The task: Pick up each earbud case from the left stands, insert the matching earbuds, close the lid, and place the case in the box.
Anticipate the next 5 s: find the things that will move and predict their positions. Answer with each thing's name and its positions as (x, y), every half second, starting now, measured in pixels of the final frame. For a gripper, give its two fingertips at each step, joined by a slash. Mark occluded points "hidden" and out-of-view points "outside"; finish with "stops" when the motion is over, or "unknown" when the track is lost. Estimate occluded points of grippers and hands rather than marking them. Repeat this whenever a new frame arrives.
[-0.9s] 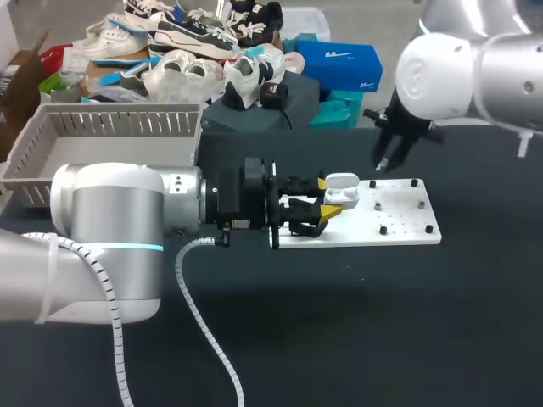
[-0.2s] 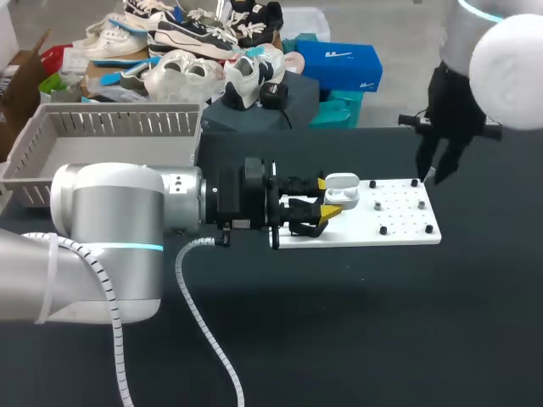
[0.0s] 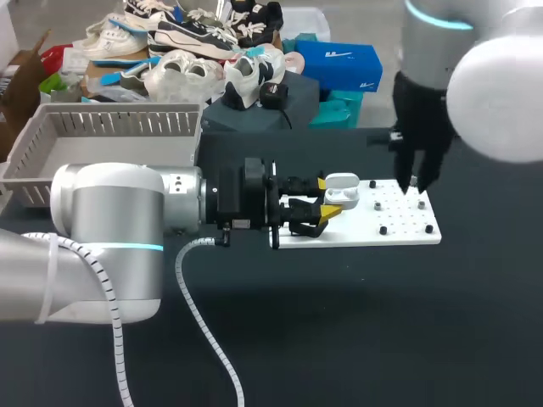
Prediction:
white earbud: (413, 181) (381, 188) hidden hidden hidden hidden hidden hidden hidden hidden (334, 194)
robot's right gripper: (411, 189)/(420, 189) (377, 212)/(387, 209) (354, 190)/(361, 184) (343, 187)/(350, 181) (342, 191)/(348, 185) (342, 192)/(348, 187) (341, 194)/(347, 188) (341, 197)/(347, 191) (338, 196)/(345, 191) (334, 198)/(347, 187) (345, 181)/(359, 170)

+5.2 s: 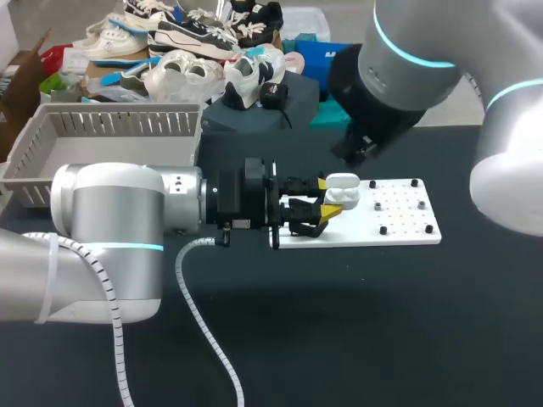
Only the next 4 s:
white earbud case: (342, 192) (342, 192) (343, 192) (334, 187) (323, 180) (296, 167) (211, 133) (156, 134) (154, 131)
robot's left gripper: (340, 192)/(341, 207) (340, 192)/(341, 207) (340, 192)/(341, 207) (340, 192)/(341, 207) (340, 192)/(341, 207) (292, 160)/(295, 173) (203, 130)/(208, 141) (147, 138)/(154, 148) (150, 133)/(158, 142)
robot's right gripper: (356, 165)/(372, 153) (348, 154)/(363, 145) (343, 166)/(358, 158) (345, 174)/(361, 166) (355, 172)/(371, 164) (415, 194)/(435, 190) (415, 195)/(434, 192) (408, 196)/(427, 194) (405, 201)/(424, 198)

